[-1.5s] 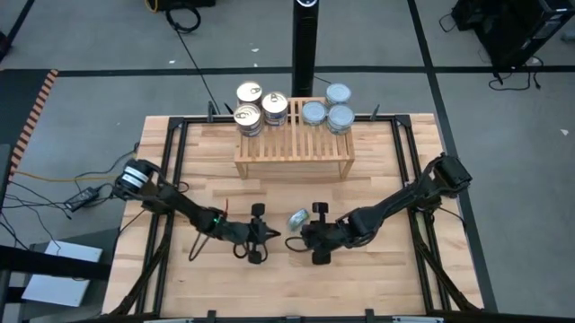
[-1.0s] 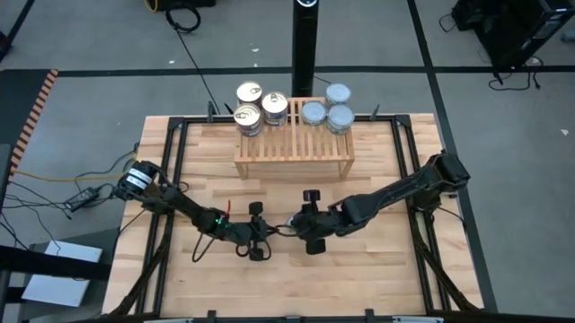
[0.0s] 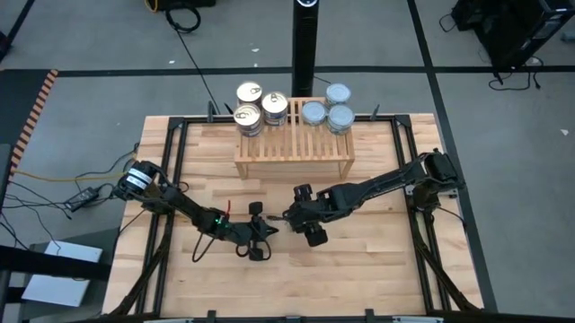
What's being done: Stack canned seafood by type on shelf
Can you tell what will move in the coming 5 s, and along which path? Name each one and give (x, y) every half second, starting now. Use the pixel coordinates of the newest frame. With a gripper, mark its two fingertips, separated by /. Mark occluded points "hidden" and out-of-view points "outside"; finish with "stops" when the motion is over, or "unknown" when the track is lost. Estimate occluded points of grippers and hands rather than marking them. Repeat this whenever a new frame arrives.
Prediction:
light blue tuna can: hidden hidden hidden hidden (299, 149) (312, 109) (314, 108) (314, 107) (314, 107) hidden hidden
robot's right gripper: (300, 228)/(295, 209) (300, 229)/(294, 212) (300, 229)/(295, 216) (299, 224)/(296, 215) (301, 157)/(300, 148) (312, 115)/(313, 105) (315, 112)/(315, 103) (314, 118)/(314, 103) (314, 120)/(314, 103) (312, 118)/(313, 102) (310, 117)/(310, 100)

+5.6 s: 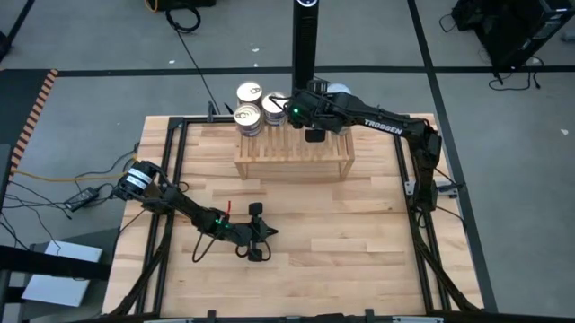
robot's left gripper: (278, 232)/(278, 232) (278, 232)/(278, 232) (278, 235)/(278, 235) (280, 237)/(280, 237) (282, 235)/(282, 235) (282, 226)/(282, 226) (265, 209)/(265, 210) (249, 196)/(249, 196) (237, 186)/(237, 186) (227, 178)/(227, 178) (223, 167)/(223, 167)
robot's right gripper: (310, 114)/(310, 102) (312, 118)/(312, 117) (310, 133)/(310, 133) (321, 156)/(321, 156) (332, 167)/(332, 166) (347, 176)/(347, 175) (354, 177)/(354, 177) (355, 182)/(355, 181) (359, 183)/(359, 182) (362, 181)/(362, 180) (357, 175)/(357, 175)

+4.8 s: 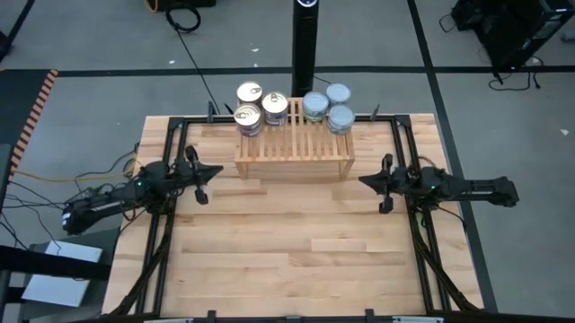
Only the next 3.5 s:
robot's right gripper: (359, 178)/(359, 178) (359, 166)/(359, 165) stops

